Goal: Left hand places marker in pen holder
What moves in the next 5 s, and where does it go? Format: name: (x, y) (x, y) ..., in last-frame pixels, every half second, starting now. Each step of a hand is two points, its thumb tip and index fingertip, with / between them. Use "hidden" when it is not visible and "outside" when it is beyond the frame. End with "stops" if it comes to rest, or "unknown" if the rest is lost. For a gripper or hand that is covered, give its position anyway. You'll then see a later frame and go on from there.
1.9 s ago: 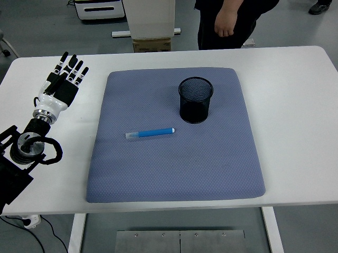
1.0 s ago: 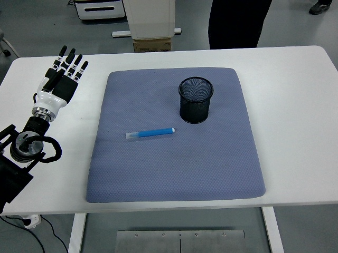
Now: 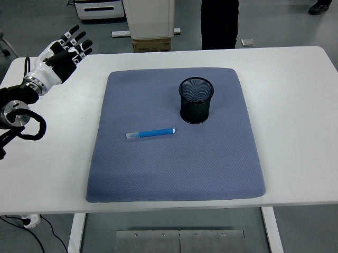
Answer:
black and white robot hand: (91, 42)/(78, 27) (113, 70)/(103, 42) (123, 102)/(126, 60) (125, 122)/(138, 78) (129, 139)/(146, 97) (141, 132)/(156, 89) (144, 137)/(159, 94) (144, 141)/(159, 97) (142, 141)/(158, 97) (142, 142)/(158, 99) (144, 147)/(159, 105)
bystander's left hand in image: outside outside outside (132, 15)/(108, 30) (144, 12)/(141, 15) outside outside outside outside outside outside
bystander's right hand in image: outside outside (238, 18)/(239, 22) (223, 9)/(224, 13) (234, 22)/(235, 27) (226, 22)/(227, 25) outside outside outside outside outside

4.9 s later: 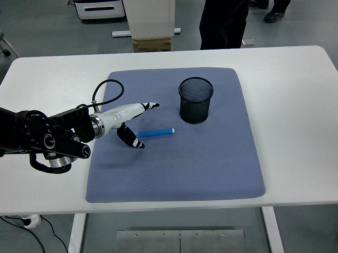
black and white robot hand: (144, 147)/(159, 105) (143, 147)/(158, 106) (144, 145)/(158, 109) (145, 141)/(158, 118) (145, 138)/(156, 123) (146, 135)/(155, 127) (147, 134)/(154, 128) (146, 134)/(154, 129) (145, 135)/(153, 130) (146, 135)/(153, 131) (144, 132)/(152, 127)

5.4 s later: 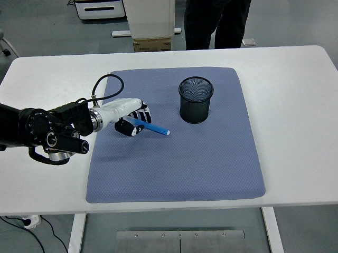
blue marker: (147, 125) (144, 116) (145, 113) (147, 108) (144, 98) (141, 77) (155, 61) (173, 64) (188, 77) (194, 89) (195, 97)
black and white robot hand: (143, 126)/(150, 123) (142, 117)/(144, 115) (142, 113)/(146, 111) (143, 107)/(147, 105) (142, 97)/(146, 96) (139, 76)/(143, 75) (152, 59)/(156, 58) (171, 62)/(175, 61) (185, 75)/(190, 74) (188, 87)/(200, 70) (181, 84)/(199, 37)

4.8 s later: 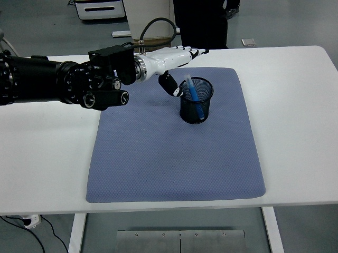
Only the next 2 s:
black and white robot hand: (183, 95)/(208, 51) (177, 62)/(180, 12) (123, 42)/(105, 14) (59, 53)/(44, 42) (41, 70)/(21, 56)

